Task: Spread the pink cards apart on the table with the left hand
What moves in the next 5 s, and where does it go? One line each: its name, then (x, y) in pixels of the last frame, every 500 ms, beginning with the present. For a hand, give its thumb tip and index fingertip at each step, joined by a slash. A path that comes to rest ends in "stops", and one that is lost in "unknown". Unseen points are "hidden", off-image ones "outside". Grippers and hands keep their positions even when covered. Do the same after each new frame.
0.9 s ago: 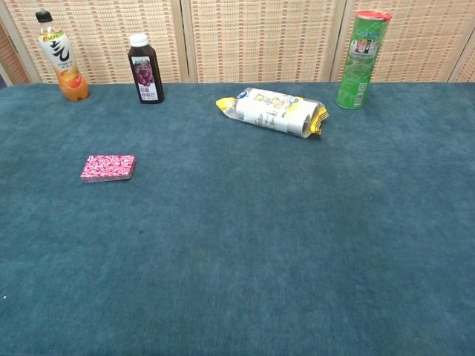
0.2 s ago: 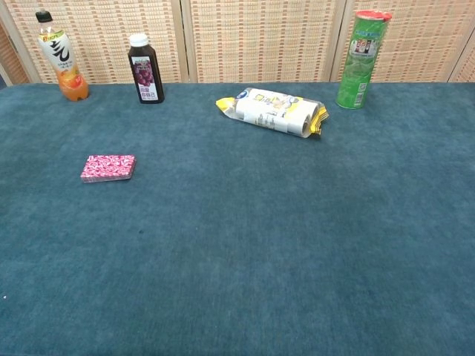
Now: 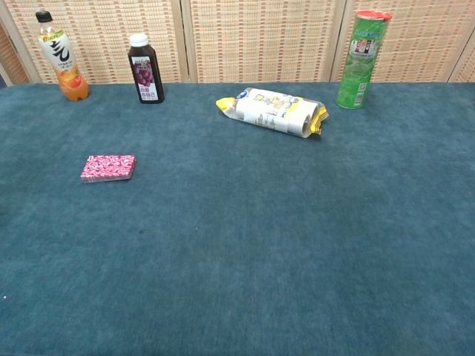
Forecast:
pink card stack: (108, 167) (108, 167) (108, 167) (108, 167) (108, 167) (108, 166) (108, 166) (108, 166) (110, 165) (94, 157) (34, 168)
left robot hand: outside (36, 165)/(57, 135) (84, 167)/(97, 137) (98, 179)/(108, 148) (106, 179)/(114, 153) (109, 177)/(116, 154) (109, 177)/(115, 154) (109, 178)/(116, 154) (108, 178)/(116, 154) (92, 170)/(101, 145) (29, 183)/(41, 156)

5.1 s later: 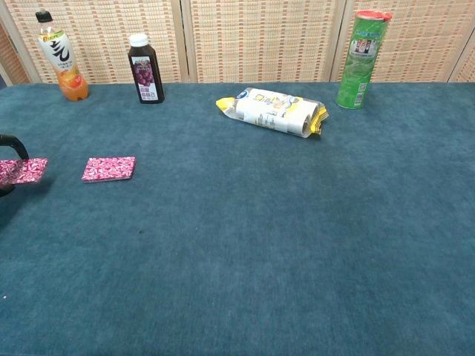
pink card stack: (19, 171) (22, 187) (22, 188) (22, 188) hidden hidden hidden hidden (22, 188) stops
pink card stack: (108, 169) (108, 169) (108, 169) (108, 169) (108, 169) (108, 169) (108, 169) (107, 168) (69, 182) (13, 217) (4, 232)
left robot hand: (14, 186)/(27, 159) (16, 197)/(30, 167) (46, 183)/(61, 146) (89, 181)/(102, 147) (110, 181)/(121, 150) (113, 182)/(121, 156) (113, 181)/(120, 158) (111, 180)/(118, 158) (71, 197)/(82, 170) (11, 233)/(26, 201) (0, 251)/(16, 212)

